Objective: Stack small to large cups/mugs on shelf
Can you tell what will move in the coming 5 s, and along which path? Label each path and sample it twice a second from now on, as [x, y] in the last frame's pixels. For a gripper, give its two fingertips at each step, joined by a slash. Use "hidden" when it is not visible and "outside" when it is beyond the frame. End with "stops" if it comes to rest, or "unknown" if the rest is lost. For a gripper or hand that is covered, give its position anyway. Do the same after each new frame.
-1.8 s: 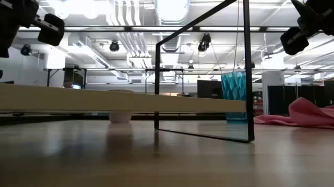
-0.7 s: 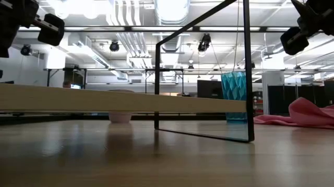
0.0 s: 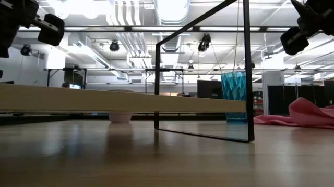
robot's right gripper: outside/[295, 1] outside/[288, 3] [277, 1]/[274, 6] outside outside outside outside outside outside outside outside

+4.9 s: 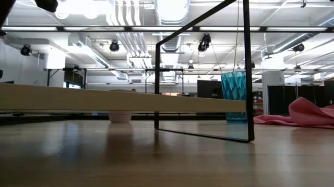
yellow cup: hidden hidden hidden hidden hidden [170, 0] [161, 0] [159, 32] [158, 52] [158, 56] [158, 56]
robot's right gripper: outside outside outside outside outside outside outside [163, 34]/[163, 34] [162, 53]/[161, 54] [158, 43]/[156, 45] outside

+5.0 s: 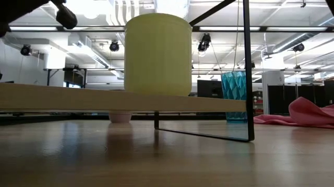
pink mug with white handle: [121, 106] [121, 106] [121, 106] [121, 106] [121, 106] [121, 106] [121, 106] [121, 106] [121, 106] [120, 105] [118, 98]
robot's left gripper: outside outside [117, 15]/[117, 13] [128, 47]/[129, 46] [132, 75]/[133, 74] [129, 88]/[131, 88] [132, 85]/[133, 85] [133, 85]/[134, 85] [131, 89]/[133, 88] [130, 98]/[132, 98] [129, 93]/[129, 93]

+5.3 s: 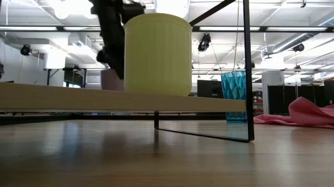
pink mug with white handle: [116, 87] [94, 55] [68, 46] [52, 36] [45, 33] [40, 33] [36, 33] [34, 31] stops
robot's left gripper: [126, 78]/[126, 78] [106, 42]/[106, 41] [88, 17]/[88, 17] outside outside [40, 4]/[39, 4] [45, 17]/[36, 0] outside outside outside outside
robot's right gripper: outside outside outside outside outside outside outside outside outside outside [196, 20]/[197, 21]

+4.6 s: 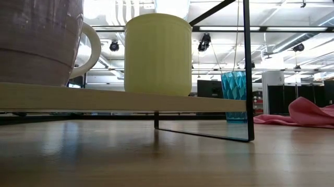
blue faceted tumbler: [235, 97] [235, 97] [235, 97] [235, 97] [235, 97] [235, 97] [235, 97] [235, 96] [201, 73] hidden hidden
robot's right gripper: outside [198, 28]/[200, 29] [221, 64]/[223, 64] [239, 68]/[241, 68] [234, 67]/[236, 67] [228, 67]/[230, 68] [232, 74]/[233, 74] [229, 76]/[229, 76] [198, 50]/[198, 50] [168, 39]/[168, 39] [160, 53]/[160, 53]

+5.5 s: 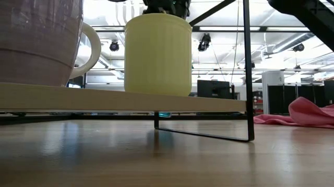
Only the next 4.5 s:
blue faceted tumbler: [164, 82] [171, 90] [170, 91] [170, 91] [170, 93] [170, 93] [170, 93] [170, 93] [168, 93] hidden
robot's left gripper: outside outside outside outside outside [138, 6]/[137, 3] [162, 40]/[160, 38] [165, 56]/[163, 55] [167, 69]/[164, 68] [155, 59]/[155, 59]
robot's right gripper: [166, 56]/[166, 56] [171, 64]/[171, 64] [169, 63]/[170, 64] [167, 60]/[169, 62] [164, 45]/[166, 48] [194, 1]/[195, 4] outside outside outside outside

